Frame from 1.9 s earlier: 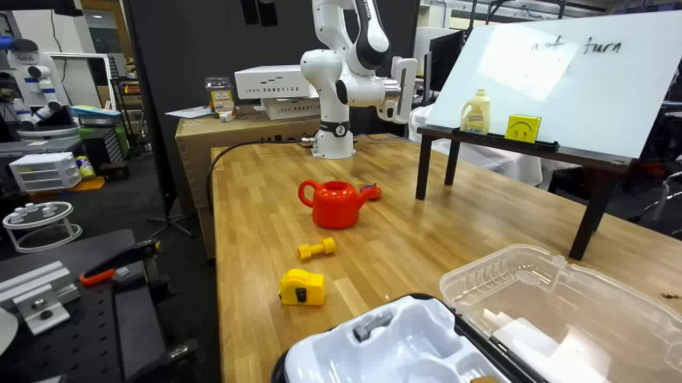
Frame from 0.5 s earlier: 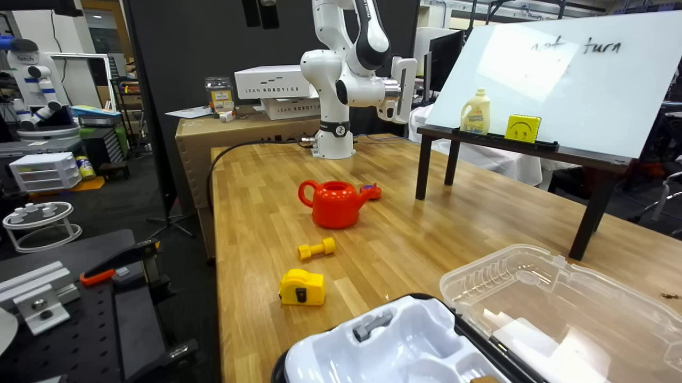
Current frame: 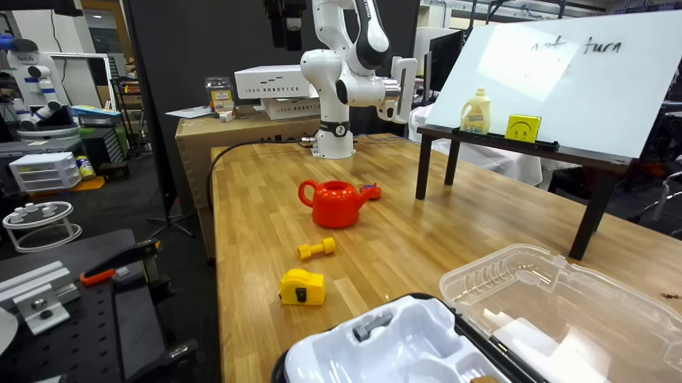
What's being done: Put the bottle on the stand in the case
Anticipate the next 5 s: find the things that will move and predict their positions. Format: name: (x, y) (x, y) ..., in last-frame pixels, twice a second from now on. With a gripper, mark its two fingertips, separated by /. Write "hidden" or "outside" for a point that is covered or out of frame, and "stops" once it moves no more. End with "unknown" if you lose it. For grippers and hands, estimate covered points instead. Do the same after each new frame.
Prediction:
gripper: (295, 50)/(281, 47) (296, 51)/(282, 48) (296, 51)/(282, 48) (316, 46)/(307, 42) (346, 58)/(346, 52) (347, 56)/(347, 50) (344, 64)/(348, 57) (379, 79)/(394, 71) (390, 82)/(410, 75) (391, 82)/(411, 74) (421, 68)/(439, 56)

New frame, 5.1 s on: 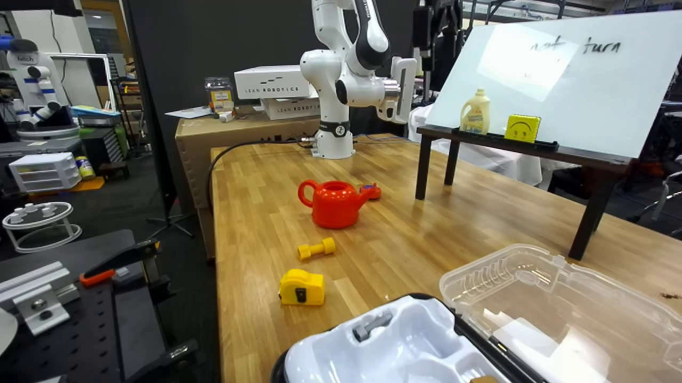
pale yellow bottle: (475, 113) (475, 113) (475, 113) (475, 113) (475, 113) (478, 106) (480, 99) (493, 82) (504, 72) (495, 104) (482, 128)
gripper: (429, 70)/(448, 57) (453, 83)/(472, 68) (462, 95)/(481, 80) (463, 102)/(484, 88) (466, 107)/(483, 95) (470, 111)/(477, 106) (474, 103)/(480, 98) (490, 80)/(497, 74) (498, 70)/(510, 65) (486, 98)/(505, 95) (478, 133)/(502, 131)

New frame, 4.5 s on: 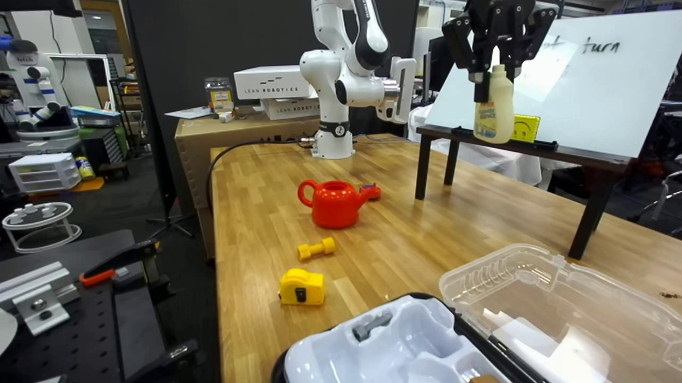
pale yellow bottle: (494, 106) (481, 129) (468, 152) (465, 155) (477, 228) (465, 301) (424, 321) (419, 322) (416, 322) (386, 321) (384, 332)
gripper: (485, 102)/(504, 98) (477, 135)/(501, 133) (456, 149)/(481, 149) (452, 146)/(479, 146) (473, 213)/(505, 219) (452, 287)/(486, 306) (417, 301)/(448, 323) (415, 302)/(445, 324) (412, 302)/(442, 324) (384, 302)/(407, 322) (384, 314)/(406, 336)

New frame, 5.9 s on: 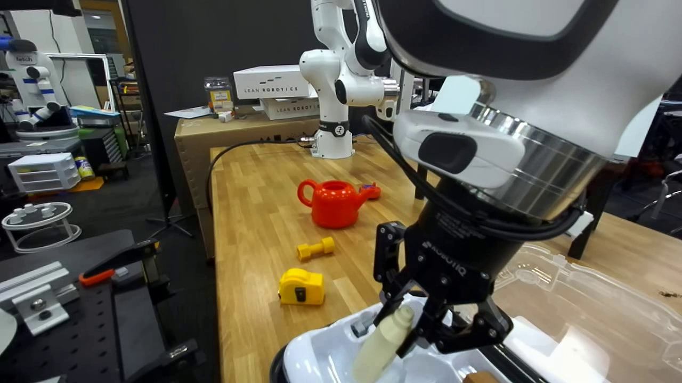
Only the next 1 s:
pale yellow bottle: (382, 349) (392, 366) (401, 366)
gripper: (382, 328)/(402, 352) (385, 310)/(433, 362) (383, 300)/(443, 361)

